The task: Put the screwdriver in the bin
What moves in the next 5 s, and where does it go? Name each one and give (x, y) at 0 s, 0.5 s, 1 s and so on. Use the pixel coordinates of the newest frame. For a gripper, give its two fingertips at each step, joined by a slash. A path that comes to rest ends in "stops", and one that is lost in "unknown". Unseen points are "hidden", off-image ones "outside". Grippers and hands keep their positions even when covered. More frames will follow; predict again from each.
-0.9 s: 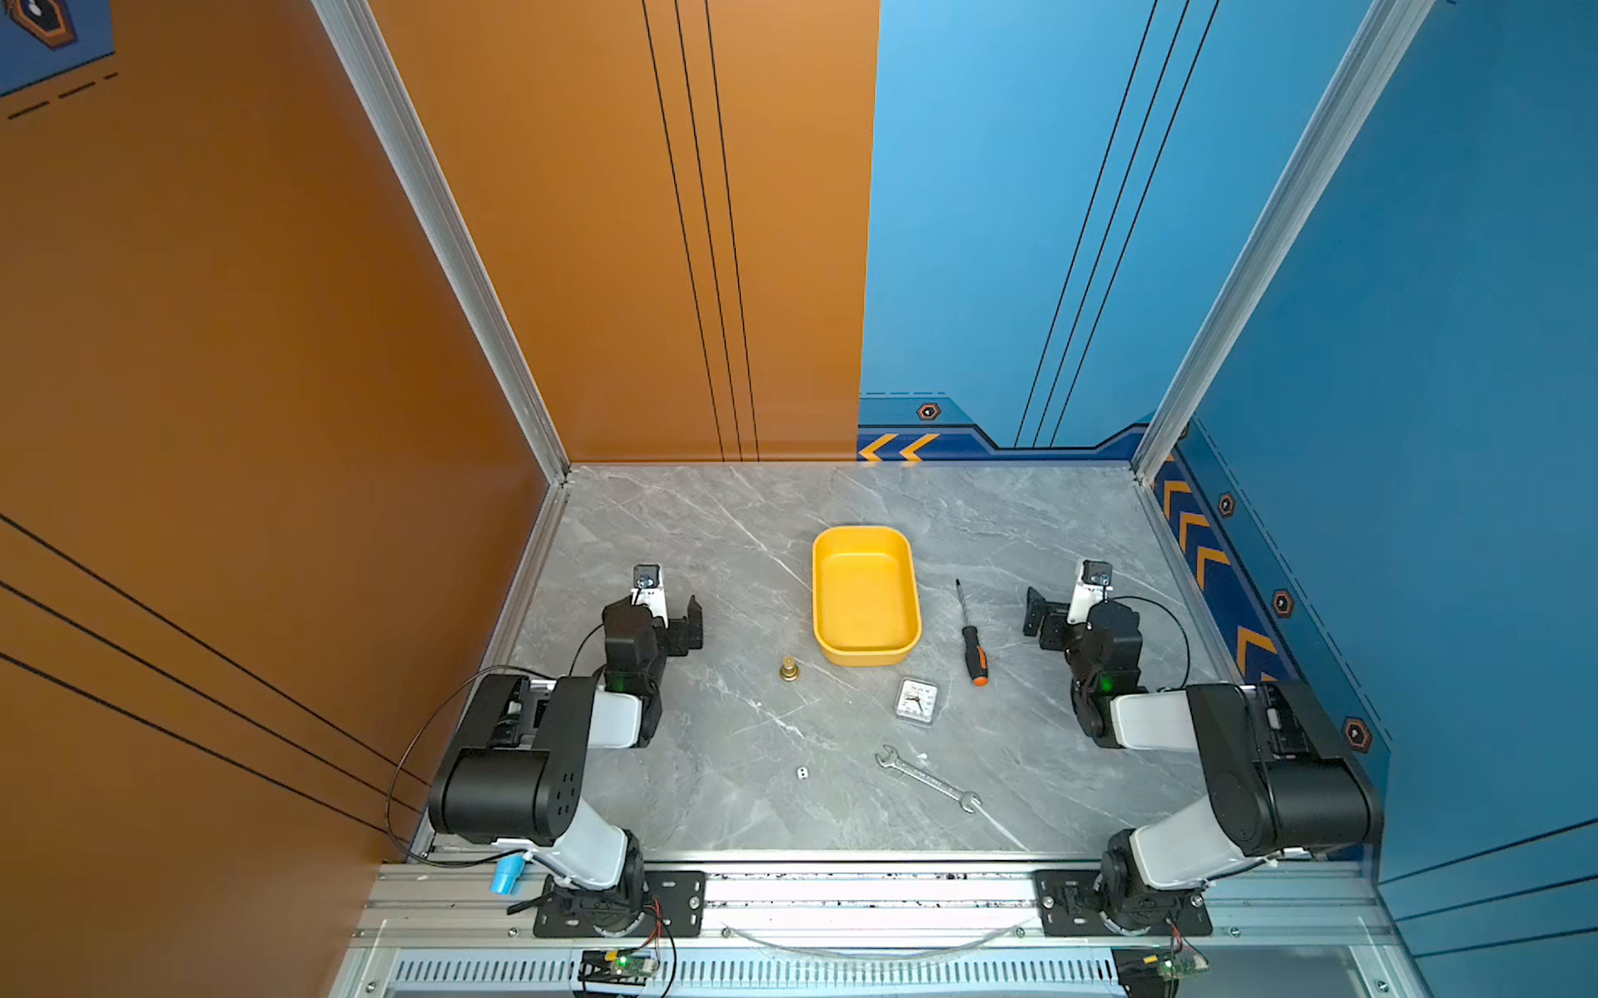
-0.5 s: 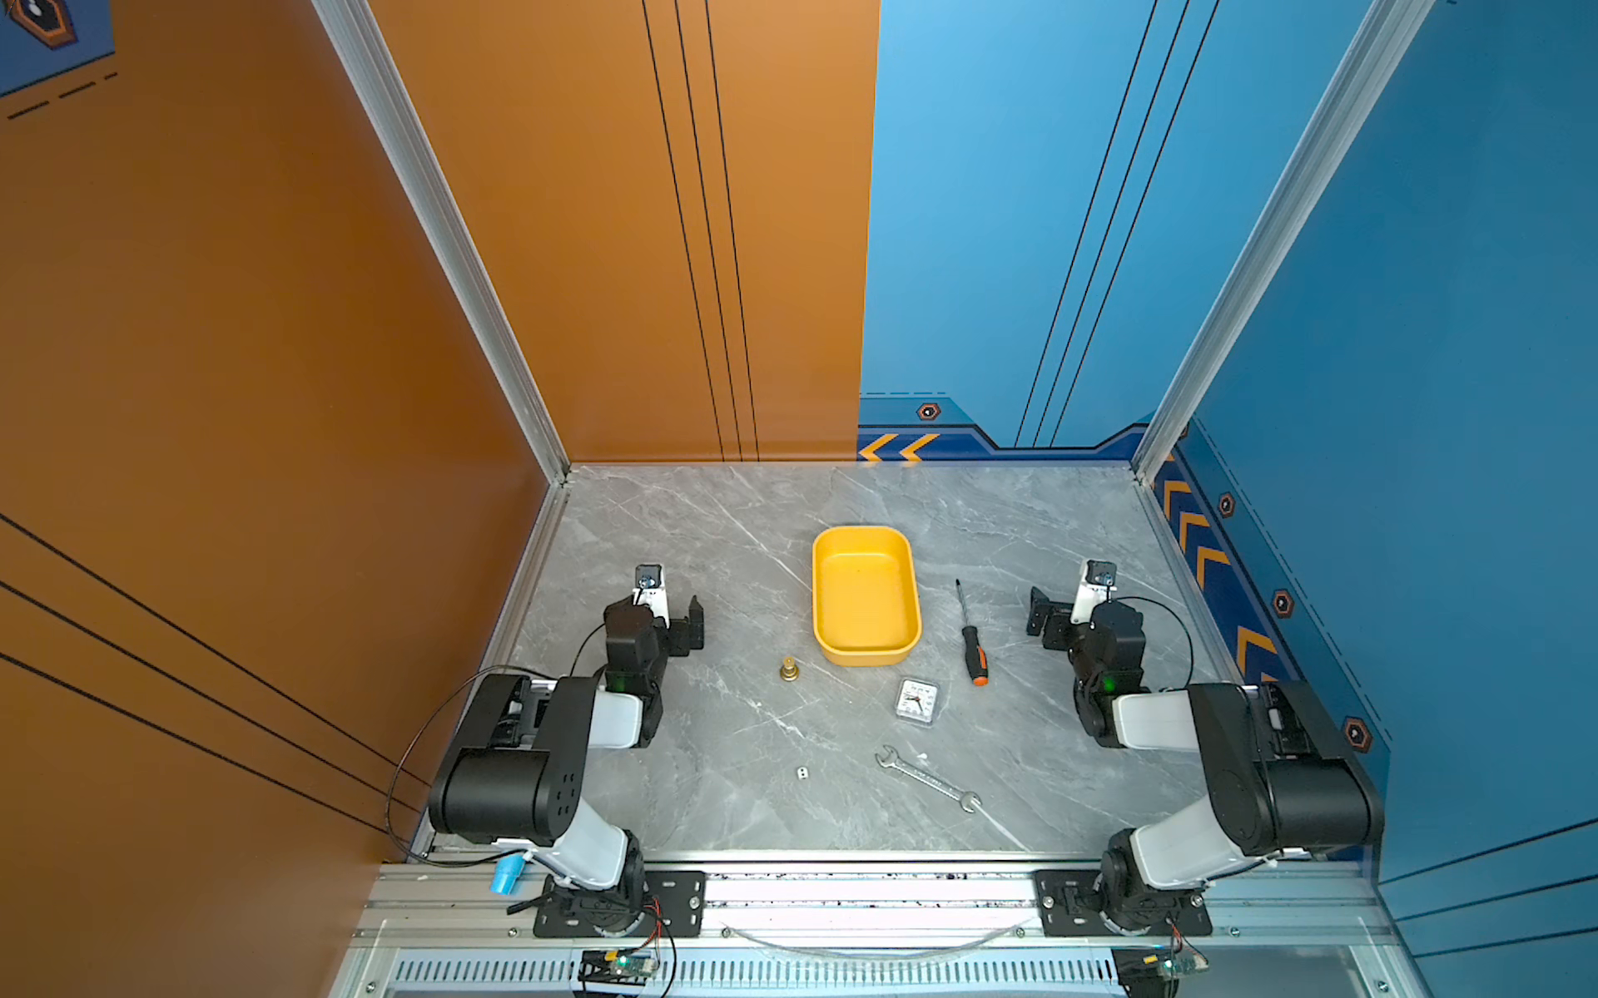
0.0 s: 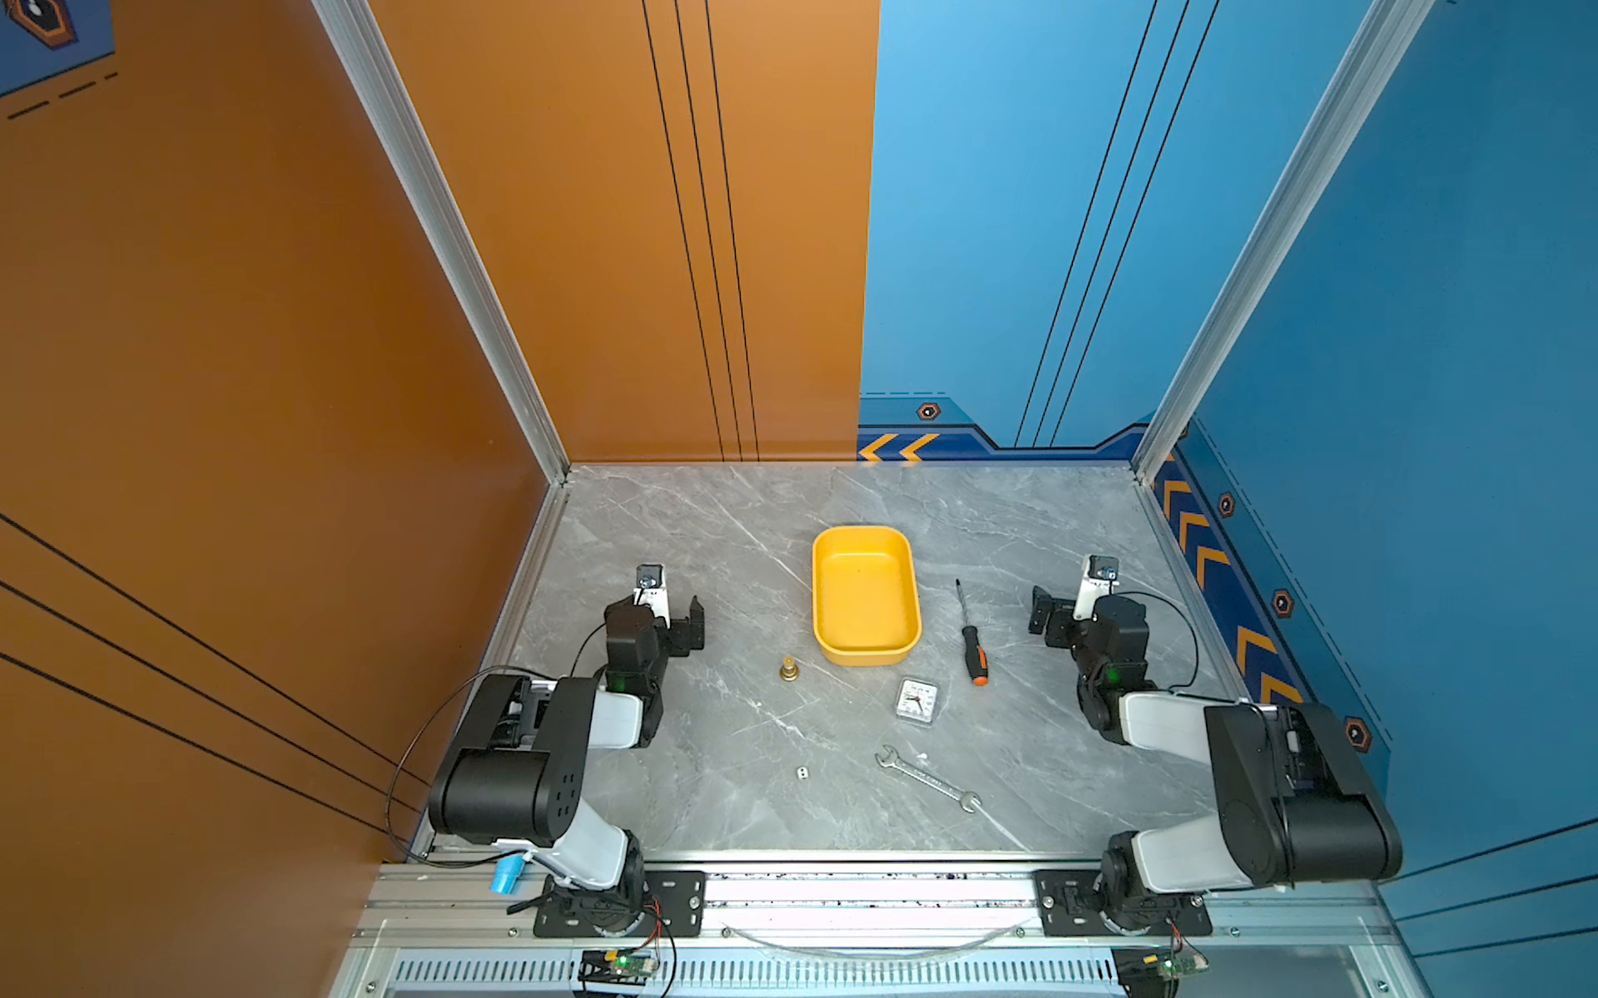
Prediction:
black and orange screwdriver: (971, 634) (971, 634) (971, 634) (971, 634) (971, 634) (969, 632) (971, 567) (911, 535) (871, 566) hidden hidden
left gripper: (629, 599)/(697, 596) (649, 571)/(719, 574) (691, 604)/(750, 611) (705, 607)/(761, 621) (709, 606)/(762, 626) (709, 606)/(762, 626) (715, 606)/(768, 626) (721, 595)/(773, 615) stops
right gripper: (1036, 586)/(1101, 586) (996, 586)/(1064, 576) (959, 648)/(1004, 636) (952, 654)/(992, 648) (964, 656)/(986, 654) (962, 654)/(984, 652) (959, 594)/(984, 591) (898, 562)/(923, 560) (861, 596)/(884, 593) (849, 621)/(871, 618) (848, 625)/(873, 622)

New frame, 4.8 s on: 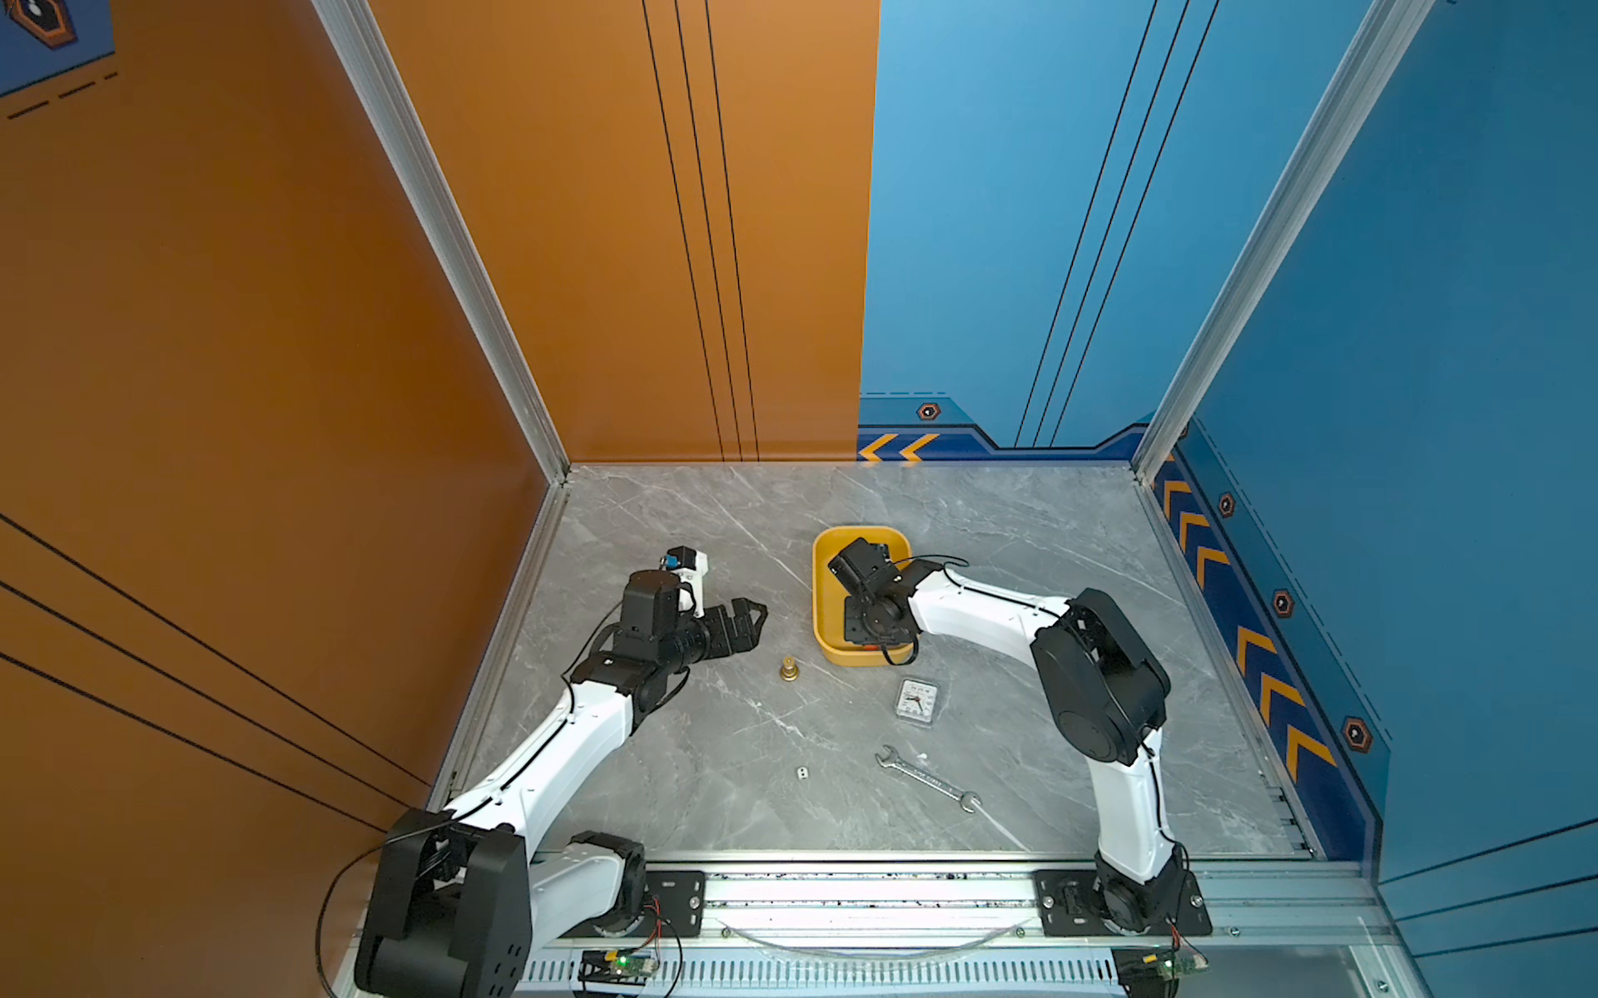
left gripper: (714, 586)/(767, 606) (714, 586)/(765, 606) (710, 586)/(762, 605) (690, 585)/(750, 599) (650, 583)/(717, 588) (613, 594)/(682, 593) (609, 603)/(675, 601) (616, 606)/(681, 604) (634, 596)/(699, 596) stops
right gripper: (849, 626)/(871, 624) (846, 623)/(876, 621) (857, 615)/(892, 608) (927, 598)/(966, 573) (993, 622)/(1049, 608) (1025, 605)/(1089, 603) (1034, 596)/(1099, 596) stops

